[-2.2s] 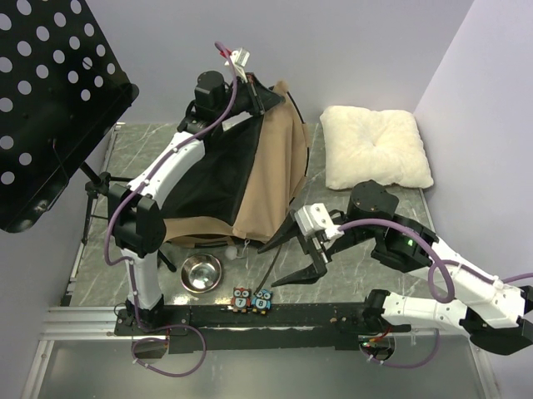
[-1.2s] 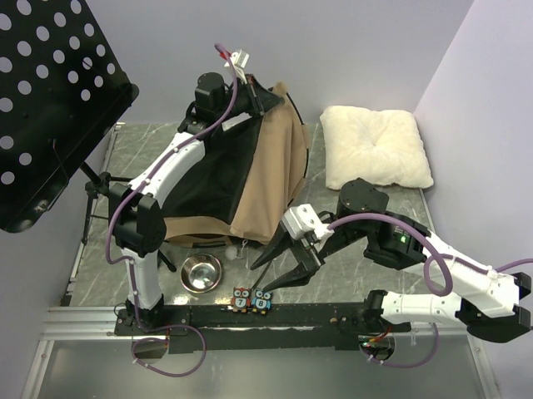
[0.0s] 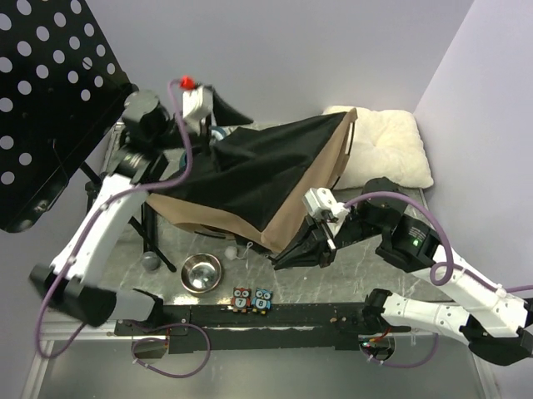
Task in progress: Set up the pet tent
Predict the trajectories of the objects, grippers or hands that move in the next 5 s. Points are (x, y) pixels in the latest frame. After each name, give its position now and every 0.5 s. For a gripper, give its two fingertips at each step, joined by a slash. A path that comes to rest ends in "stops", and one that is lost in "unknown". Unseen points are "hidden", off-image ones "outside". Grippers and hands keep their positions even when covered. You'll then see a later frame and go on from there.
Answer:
tan and black pet tent: (254, 181) (261, 183) (265, 184) (266, 184) (266, 184) (266, 186) (268, 191) (269, 194) (270, 196) stops
robot's left gripper: (252, 123)/(257, 157) (277, 221)/(257, 252) (298, 231)/(276, 254) (287, 240)/(286, 242) (291, 235)/(291, 235) (283, 224)/(283, 224) (279, 229)/(279, 229) (284, 236)/(284, 236) (284, 243)/(284, 243) (290, 238)/(290, 238) (288, 237)/(288, 237)
robot's right gripper: (273, 264)/(273, 264) (289, 278)/(289, 278) (294, 283)/(294, 283) (297, 285)/(297, 285) (297, 267)/(297, 267) (295, 258)/(295, 258) (294, 258)/(294, 258) (295, 260)/(295, 260) (296, 260)/(296, 260) (296, 261)/(296, 261) (299, 263)/(299, 263)

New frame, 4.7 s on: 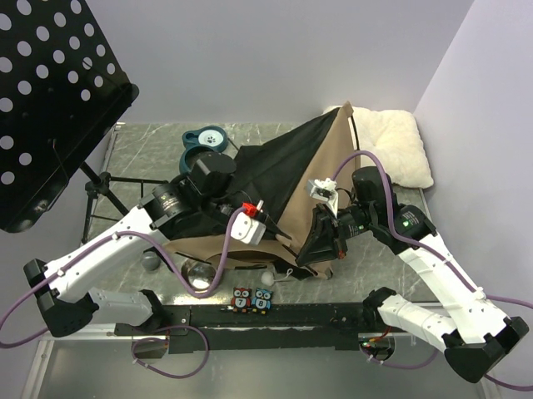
tan and black pet tent: (272, 197) (273, 197) (272, 197) (272, 198) (276, 198) (281, 198) (285, 197) (296, 191) (301, 188) (307, 183) (297, 173)
robot's left gripper: (290, 242)/(290, 242) (288, 237)/(288, 237) (287, 244)/(287, 244) (289, 245)/(289, 245) (294, 249)/(294, 249) (299, 250)/(299, 250) (305, 240)/(292, 267) (245, 164)/(254, 198) (237, 159)/(251, 173) (247, 149)/(259, 153) (251, 154)/(251, 154)
robot's right gripper: (296, 261)/(296, 261) (299, 264)/(299, 264) (298, 263)/(298, 263) (297, 262)/(297, 262) (297, 260)/(297, 260) (299, 263)/(299, 263) (301, 261)/(301, 261) (315, 270)/(315, 270) (333, 270)/(333, 269) (339, 266)/(339, 264) (337, 264)/(341, 241)

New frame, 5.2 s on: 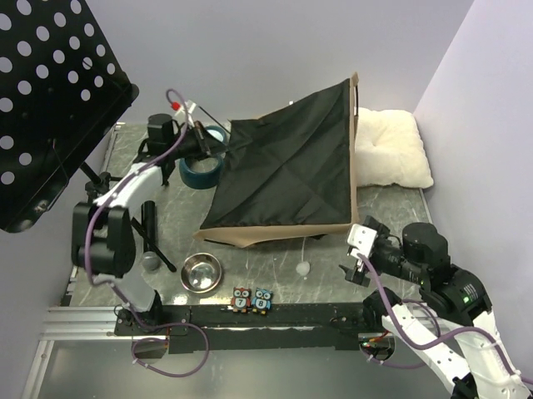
tan and black pet tent: (288, 168) (291, 168) (295, 173) (290, 177) (293, 174) (286, 182) (265, 204) (266, 208) (265, 206) (267, 201) (274, 195)
robot's left gripper: (230, 148)/(230, 148) (222, 144)/(222, 144) (224, 146)/(224, 146) (219, 153)/(219, 153) (218, 164)/(218, 164) (205, 144)/(221, 170) (199, 165)/(215, 181) (198, 177)/(215, 188) (200, 175)/(219, 183) (177, 170)/(201, 184) (213, 186)/(214, 186)
robot's right gripper: (338, 262)/(351, 229) (370, 225)/(403, 204) (331, 233)/(347, 198) (315, 279)/(307, 241) (329, 231)/(329, 231) (347, 225)/(347, 225) (350, 226)/(350, 226) (341, 234)/(352, 202) (315, 232)/(321, 197) (315, 216)/(325, 186) (324, 196)/(338, 167)

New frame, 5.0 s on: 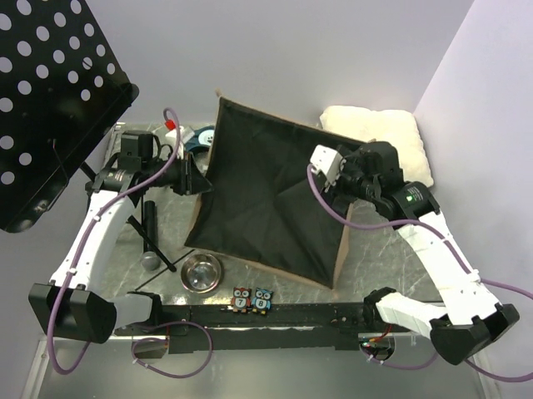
tan and black pet tent: (275, 195) (279, 164) (284, 168) (304, 185) (307, 188) (300, 181) (298, 184) (303, 190) (307, 195) (301, 189) (292, 198)
robot's left gripper: (213, 186)/(214, 186) (230, 166)/(230, 166) (249, 180)/(249, 180) (261, 186)/(261, 186) (267, 191)/(267, 191) (269, 196)/(269, 196) (271, 201)/(271, 201) (272, 208)/(272, 208) (273, 209)/(273, 210) (230, 153)/(236, 178) (222, 203)/(221, 222)
robot's right gripper: (324, 196)/(338, 167) (298, 230)/(298, 187) (272, 263)/(255, 228) (277, 265)/(258, 230) (249, 266)/(231, 233) (263, 259)/(247, 226) (271, 264)/(250, 233) (268, 261)/(251, 239) (258, 246)/(258, 246) (277, 228)/(277, 228) (282, 229)/(282, 229)

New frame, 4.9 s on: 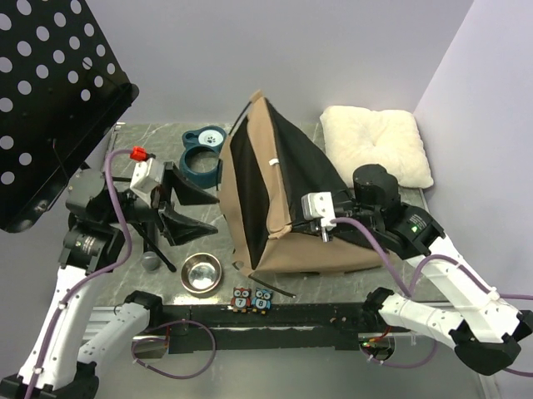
robot's left gripper: (219, 199)/(218, 225) (261, 219)/(261, 219) (272, 247)/(272, 247) (284, 240)/(284, 240) (286, 242)/(286, 242) (288, 242)/(288, 242) (259, 191)/(250, 209) (256, 236)/(242, 256) (278, 278)/(265, 291) (288, 275)/(278, 286) (281, 267)/(281, 267)

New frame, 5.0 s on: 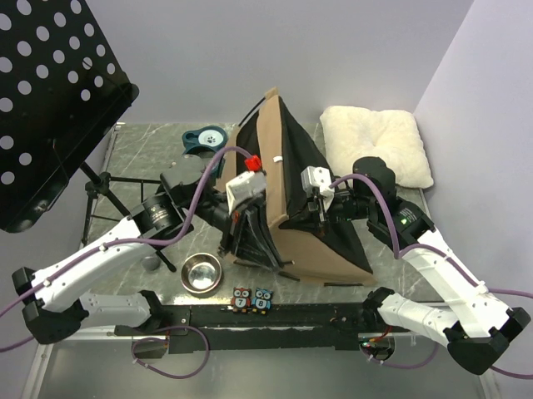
tan and black pet tent: (286, 200) (281, 198) (279, 198) (279, 198) (278, 198) (272, 197) (267, 199) (267, 197) (270, 194) (288, 191) (321, 179)
robot's left gripper: (281, 267)/(281, 267) (263, 244)/(263, 244) (263, 243)/(263, 243) (263, 237)/(263, 237) (266, 237)/(266, 237) (269, 235)/(269, 235) (275, 235)/(275, 236) (233, 183)/(235, 208) (210, 222)/(214, 251) (229, 202)/(229, 202) (249, 138)/(249, 138)
robot's right gripper: (279, 224)/(279, 224) (282, 224)/(282, 224) (282, 224)/(282, 224) (283, 226)/(283, 226) (284, 226)/(284, 226) (283, 227)/(283, 227) (279, 230)/(279, 230) (282, 218)/(282, 218) (283, 205)/(283, 205) (288, 185)/(300, 143) (338, 160)/(372, 114)

